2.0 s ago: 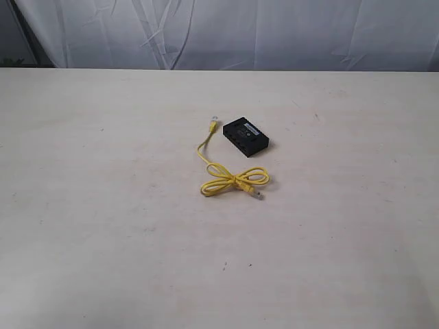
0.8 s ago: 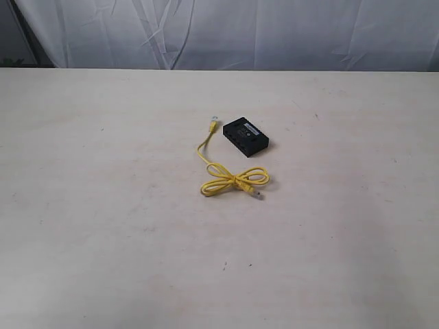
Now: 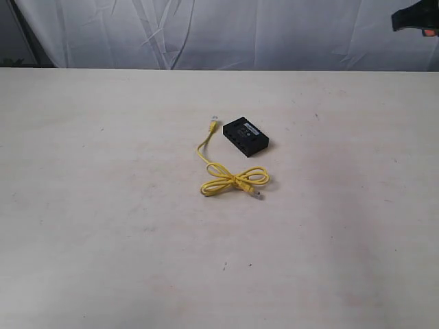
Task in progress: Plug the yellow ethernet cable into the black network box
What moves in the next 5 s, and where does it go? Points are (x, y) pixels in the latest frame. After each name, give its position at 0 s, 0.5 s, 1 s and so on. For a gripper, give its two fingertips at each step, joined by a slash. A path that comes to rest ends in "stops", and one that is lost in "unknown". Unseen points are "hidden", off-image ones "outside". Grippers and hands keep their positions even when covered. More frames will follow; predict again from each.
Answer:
yellow ethernet cable: (230, 172) (230, 172) (230, 172) (230, 172) (230, 172) (230, 172) (230, 172) (230, 172) (230, 172) (230, 172) (205, 187)
black network box: (246, 136) (246, 136) (246, 136) (246, 136) (242, 138) (238, 140) stops
robot's left gripper: outside outside outside outside outside outside (95, 106)/(106, 106) (170, 118)/(197, 118) (184, 136)/(210, 139) (188, 149)/(214, 151) (194, 158)/(196, 159)
robot's right gripper: (428, 29)/(428, 29) (336, 73)/(336, 73) (279, 98)/(279, 98) (257, 124)/(257, 124) (249, 134)/(249, 134) (248, 133)/(248, 133) (243, 127)/(243, 127) (240, 127)/(240, 127) stops

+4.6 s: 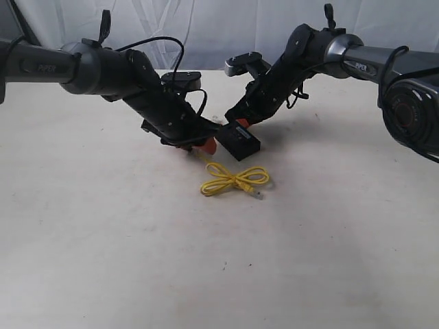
yellow ethernet cable: (230, 172) (199, 190) (167, 209) (147, 220) (147, 220) (147, 220) (147, 220) (147, 219) (146, 216) (147, 219) (153, 218)
robot's left gripper: (192, 149)/(214, 151) (182, 157)/(184, 158) (150, 167)/(152, 168) (148, 170)/(165, 186) (182, 137)/(193, 160) (184, 149)/(195, 170) (192, 157)/(202, 180) (183, 160)/(195, 182) (185, 168)/(188, 172) (187, 162)/(191, 166) (190, 162)/(195, 166)
robot's right gripper: (238, 128)/(238, 128) (238, 128)/(238, 128) (238, 129)/(238, 129) (238, 130)/(238, 130) (238, 130)/(238, 130) (238, 130)/(238, 130) (238, 130)/(238, 130) (238, 130)/(238, 130) (238, 130)/(238, 130) (241, 136)/(241, 136) (246, 140)/(246, 140)

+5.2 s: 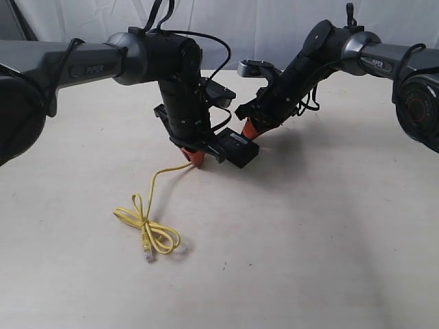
yellow ethernet cable: (156, 215) (158, 215) (161, 212) (163, 210) (164, 211) (167, 209) (169, 208) (167, 213) (162, 221) stops
black network box: (235, 147) (234, 149) (234, 149) (235, 149) (237, 149) (239, 147) (240, 147) (242, 155) (244, 169) stops
robot's left gripper: (192, 161)/(197, 164) (199, 159)/(204, 162) (200, 160)/(205, 164) (203, 159)/(207, 162) (207, 159)/(211, 162) (210, 155)/(215, 158) (213, 156)/(218, 159) (210, 157)/(214, 161) (211, 174)/(213, 178) (202, 164)/(214, 185) (202, 135)/(211, 147)
robot's right gripper: (244, 139)/(244, 139) (242, 140)/(242, 140) (242, 140)/(242, 140) (240, 137)/(240, 137) (237, 135)/(237, 135) (240, 135)/(240, 135) (241, 134)/(241, 134) (250, 136)/(250, 136) (285, 112)/(285, 112) (286, 108)/(286, 108) (297, 91)/(297, 91)

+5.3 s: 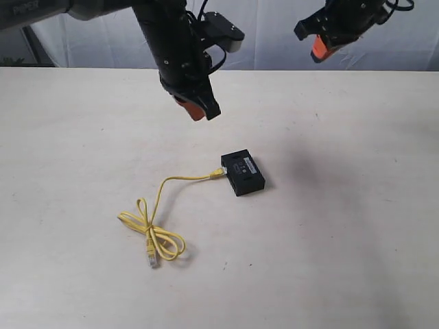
robot's left gripper: (198, 116)/(198, 116) (179, 100)/(179, 100) (150, 102)/(150, 102) (121, 121)/(121, 121) (90, 106)/(90, 106) (53, 96)/(53, 96) (32, 104)/(32, 104) (26, 101)/(26, 102) (27, 96)/(27, 96) outside outside
robot's right gripper: (314, 58)/(314, 58) (361, 62)/(361, 62) (387, 72)/(387, 72) (420, 85)/(420, 85) outside outside outside outside stops

